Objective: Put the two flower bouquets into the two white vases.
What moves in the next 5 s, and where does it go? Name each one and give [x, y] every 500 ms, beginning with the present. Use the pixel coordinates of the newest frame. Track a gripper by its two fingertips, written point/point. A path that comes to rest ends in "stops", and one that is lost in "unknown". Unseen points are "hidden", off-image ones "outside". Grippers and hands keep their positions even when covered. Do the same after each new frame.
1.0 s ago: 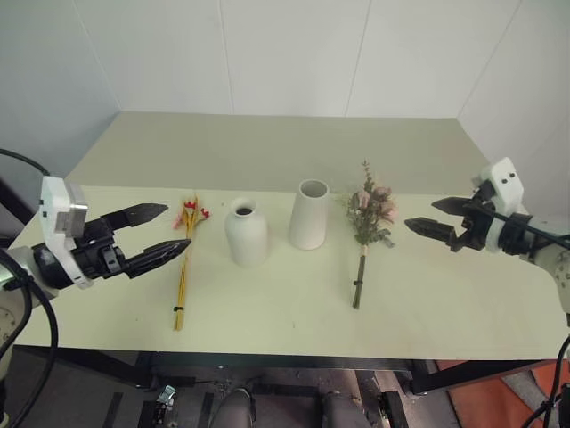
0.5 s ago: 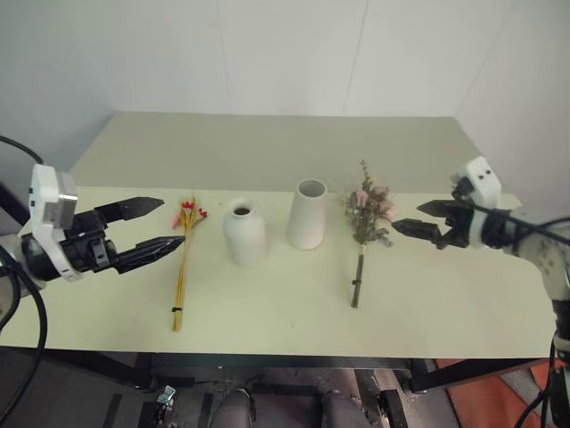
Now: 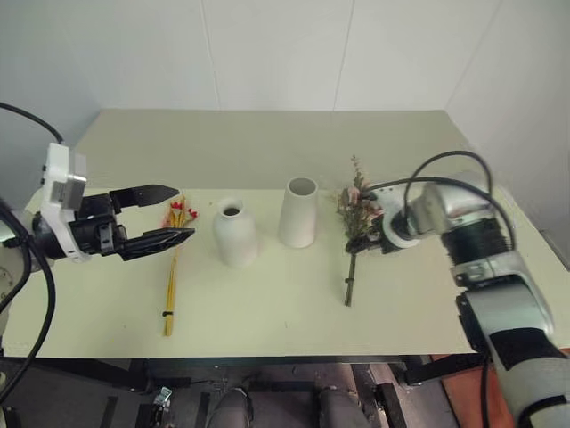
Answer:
pink rose bouquet: [358, 219] [371, 138] [383, 43] [335, 44] [311, 66] [304, 98] [298, 124] stops
yellow wheat bouquet with red flowers: [174, 255] [170, 257] [166, 259] [166, 259] [167, 258] [171, 256] [174, 255] [174, 255] [164, 230] [154, 177] [174, 135]
left gripper: [180, 191]/[195, 230] [180, 191]/[195, 229] [181, 192]/[196, 229] [182, 194]/[197, 231] [175, 198]/[191, 232] [157, 207]/[181, 234] [138, 220]/[171, 232] [181, 242]/[194, 258] [170, 228]/[174, 237] [161, 180]/[167, 192] [180, 134]/[186, 142]
right gripper: [358, 238]/[346, 250] [359, 170]/[351, 177] [361, 88]/[356, 90] [317, 91]/[311, 93] [307, 117]/[299, 125] [325, 157]/[313, 178] [352, 191]/[341, 227] [363, 197]/[366, 238] [372, 203]/[376, 245] [373, 210]/[377, 251] [373, 214]/[375, 255]

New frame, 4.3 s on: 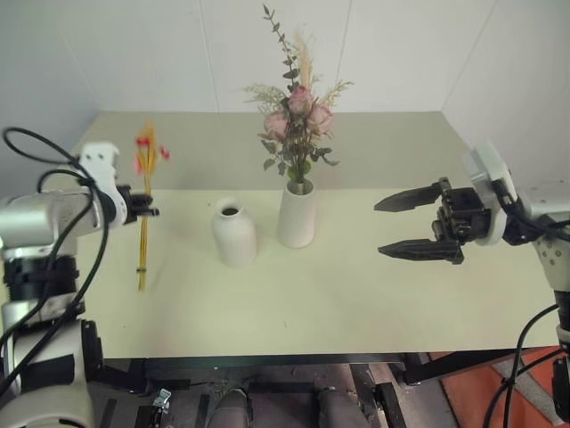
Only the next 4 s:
yellow wheat bouquet with red flowers: [146, 194] [166, 152] [185, 110] [205, 77] [228, 93] [242, 136] [244, 145] stops
left gripper: [153, 199]/[159, 212] [172, 153]/[178, 162] [191, 106]/[197, 112] [211, 70]/[216, 72] [232, 109]/[237, 112] [199, 180]/[207, 201] [167, 213]/[182, 247] [154, 228]/[175, 266] [164, 228]/[188, 262]
right gripper: [373, 208]/[378, 250] [373, 212]/[376, 253] [373, 217]/[374, 257] [373, 220]/[372, 260] [376, 221]/[374, 260] [376, 224]/[374, 263] [380, 214]/[373, 248] [385, 206]/[372, 235] [391, 207]/[373, 234]

